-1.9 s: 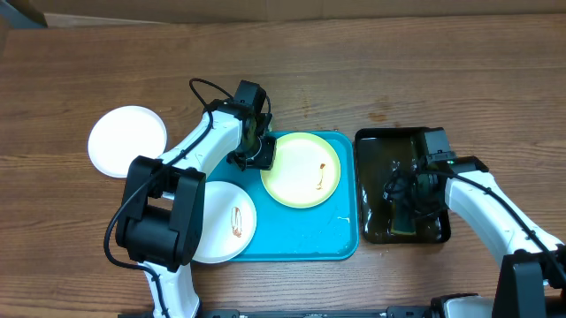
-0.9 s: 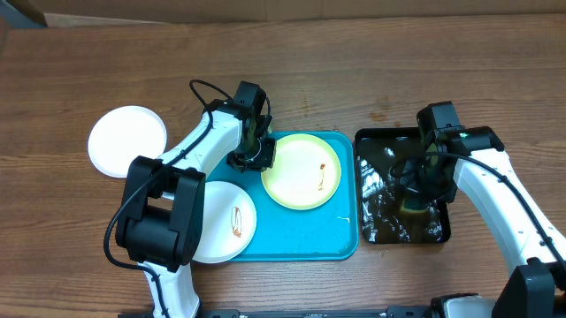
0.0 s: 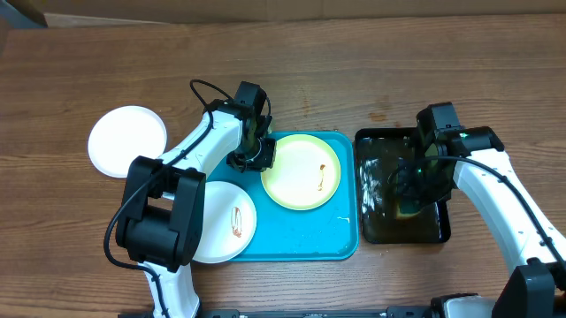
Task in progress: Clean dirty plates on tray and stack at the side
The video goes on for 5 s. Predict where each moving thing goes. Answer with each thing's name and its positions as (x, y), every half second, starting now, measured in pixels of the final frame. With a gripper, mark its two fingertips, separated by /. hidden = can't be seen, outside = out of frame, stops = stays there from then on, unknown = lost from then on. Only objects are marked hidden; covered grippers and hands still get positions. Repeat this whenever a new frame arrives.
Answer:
green and yellow sponge: (409, 201) (409, 201) (388, 188) (337, 158) hidden hidden hidden hidden (310, 163) (311, 170) (307, 174)
robot's right gripper: (402, 194)/(402, 194) (399, 195)/(400, 195) (403, 183)/(403, 184) (337, 150)/(338, 150) (312, 151)/(312, 151) (309, 164)/(322, 150) (317, 156)/(329, 143) (313, 159)/(324, 149) (323, 164)/(324, 164) (320, 180)/(320, 180) (308, 177)/(308, 177)

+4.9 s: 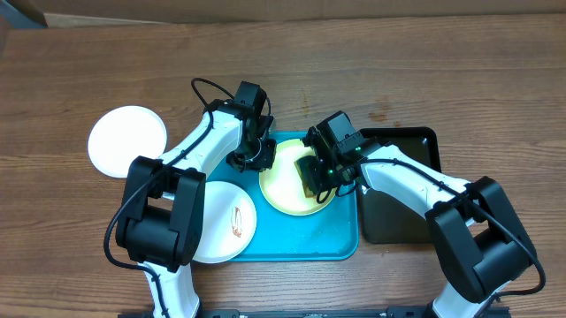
yellow plate: (299, 177) (299, 175) (299, 175) (300, 174) (300, 173) (300, 173) (300, 173) (300, 173) (299, 173) (295, 168) (290, 157)
green and yellow sponge: (309, 176) (300, 169) (297, 184) (317, 179) (328, 152) (368, 173) (393, 201) (398, 208) (402, 209) (401, 204) (400, 201)
robot's left gripper: (263, 167)/(263, 167) (263, 167)/(263, 167) (263, 167)/(263, 167) (263, 167)/(263, 167) (263, 167)/(263, 167) (263, 167)/(263, 167) (263, 167)/(263, 167) (262, 167)/(263, 167) (262, 167)/(263, 167) (261, 166)/(261, 166) (248, 148)/(248, 148)
robot's right gripper: (311, 181)/(311, 181) (304, 174)/(304, 174) (303, 190)/(303, 190) (325, 183)/(325, 183) (322, 137)/(322, 137) (386, 177)/(386, 177) (386, 205)/(415, 210) (394, 216)/(400, 218) (383, 193)/(402, 196) (395, 176)/(432, 187) (414, 161)/(454, 179)

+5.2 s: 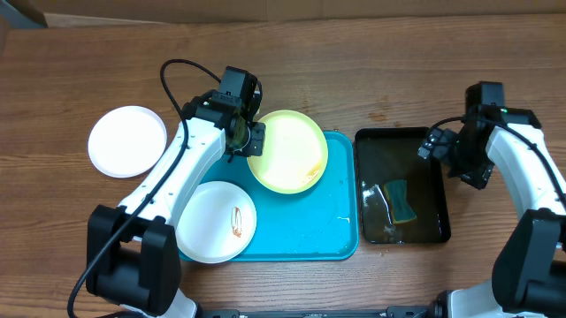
yellow plate: (287, 152) (350, 128) (374, 111) (391, 106) (410, 119) (405, 116) (324, 102) (244, 88) (151, 107) (129, 140) (128, 140)
robot's left gripper: (248, 144)/(249, 144) (309, 115)/(309, 115) (341, 89)/(342, 89) (357, 86)/(357, 86) (391, 95)/(392, 95) (388, 91)/(388, 91) (368, 91)/(368, 92) (243, 79)/(244, 79) (106, 136)/(107, 136) (91, 173)/(107, 150) (136, 185)/(146, 170)
robot's right gripper: (424, 156)/(463, 177) (461, 151)/(495, 181) stops

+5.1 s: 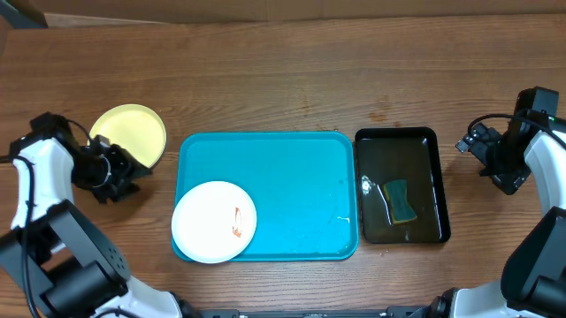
white plate with sauce stain: (214, 222) (214, 222) (216, 219) (246, 198) (267, 186) (271, 184) stops
robot's left gripper: (140, 186)/(151, 172) (157, 216)/(176, 202) (178, 240)/(190, 230) (208, 215)/(222, 207) (231, 196)/(253, 189) (223, 185)/(246, 182) (222, 181)/(240, 179) (227, 185)/(241, 183) (233, 187)/(247, 185) stops
robot's right gripper: (461, 151)/(495, 181) (461, 151)/(495, 181) (461, 151)/(495, 181) (461, 151)/(495, 181) (461, 151)/(495, 181) (461, 151)/(495, 181) (461, 151)/(495, 181) (461, 146)/(493, 176) (422, 160)/(448, 181) (385, 198)/(419, 207) (392, 213)/(410, 219)

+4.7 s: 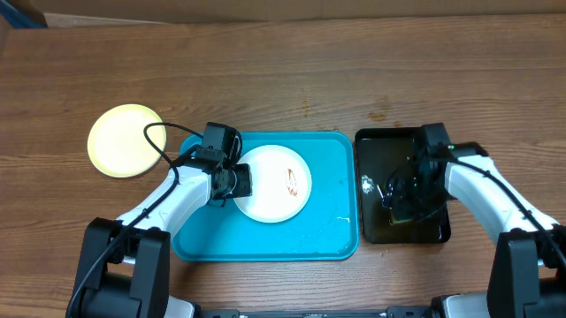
green and yellow sponge: (401, 204) (402, 207) (403, 209) (405, 210) (407, 213) (408, 216) (404, 212) (400, 207) (398, 206) (400, 206) (406, 198)
robot's right gripper: (385, 207)/(418, 218) (398, 216)/(399, 217) (377, 199)/(413, 212) (388, 190)/(406, 196) (386, 183)/(414, 193) (393, 207)/(412, 214) (381, 186)/(407, 198) (386, 194)/(408, 203) (398, 189)/(410, 193) (399, 203)/(408, 206) (407, 191)/(408, 191)

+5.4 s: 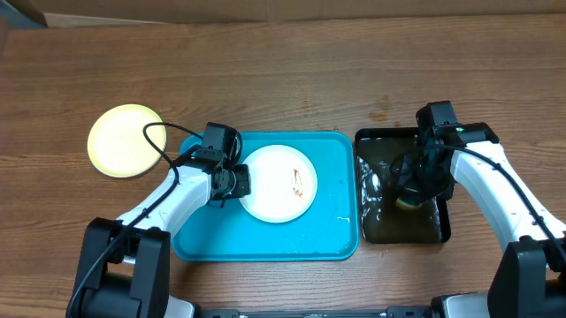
green and yellow sponge: (409, 196) (408, 196) (407, 187) (374, 160) (326, 138) hidden (305, 183) (305, 185) (301, 186) (284, 181) (286, 179)
robot's right gripper: (410, 192)/(411, 192) (410, 191)/(410, 191) (411, 188)/(411, 188) (373, 154)/(373, 154) (305, 152)/(305, 152) (304, 176)/(304, 176) (296, 183)/(314, 176) (301, 184)/(310, 181) (305, 185)/(305, 185) (277, 183)/(277, 183) (291, 179)/(291, 179)

